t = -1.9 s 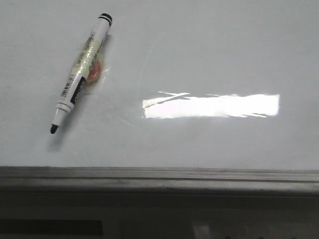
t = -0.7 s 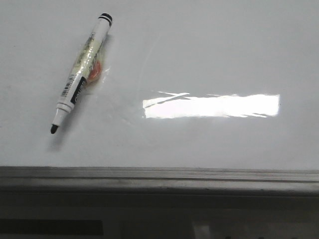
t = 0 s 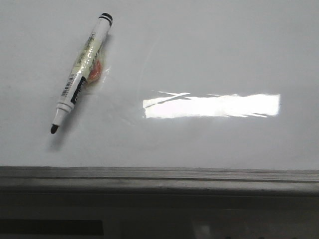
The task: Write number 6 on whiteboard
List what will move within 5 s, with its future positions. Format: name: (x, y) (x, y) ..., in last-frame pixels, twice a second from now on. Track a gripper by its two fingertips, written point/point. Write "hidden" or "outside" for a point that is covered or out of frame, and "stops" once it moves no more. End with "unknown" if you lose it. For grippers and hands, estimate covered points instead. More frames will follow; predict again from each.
white marker with taped red magnet: (82, 73) (82, 73) (82, 73) (82, 73) (82, 73) (84, 73) (89, 72) (109, 35) (120, 36) (116, 39) (112, 25)
left gripper: outside outside outside outside (87, 93)/(70, 90) (83, 101)/(67, 94) (85, 103)/(69, 94) (101, 77)/(84, 62) (111, 81)/(96, 58) (111, 88)/(93, 62) outside
right gripper: outside outside outside outside outside outside outside outside (198, 6)/(164, 0) (175, 2)/(151, 0) outside

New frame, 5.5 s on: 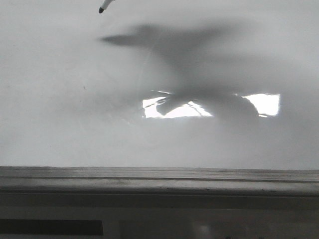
white marker with taped red magnet: (107, 3) (121, 34) (112, 44) (77, 48) (77, 55) (49, 84) (40, 93) (34, 75) (34, 72) stops
left gripper: outside outside outside (93, 89)/(64, 67) (99, 87)/(70, 66) (67, 108)/(42, 100) (61, 110)/(44, 114) (62, 77)/(36, 93) (70, 73)/(34, 86) (48, 96)/(31, 85) outside
right gripper: outside outside (151, 27)/(128, 21) (113, 5)/(79, 1) (116, 11)/(79, 8) (128, 21)/(49, 4) (126, 20)/(54, 4) (126, 19)/(54, 3) (125, 19)/(53, 3) (123, 19)/(49, 1) (108, 15)/(79, 8)

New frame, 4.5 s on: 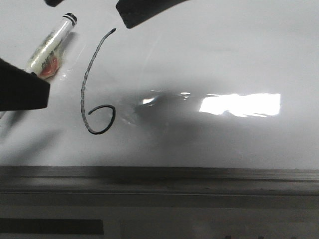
right gripper: (123, 19)/(49, 1) (108, 15)/(79, 8) outside outside outside outside outside outside outside outside outside

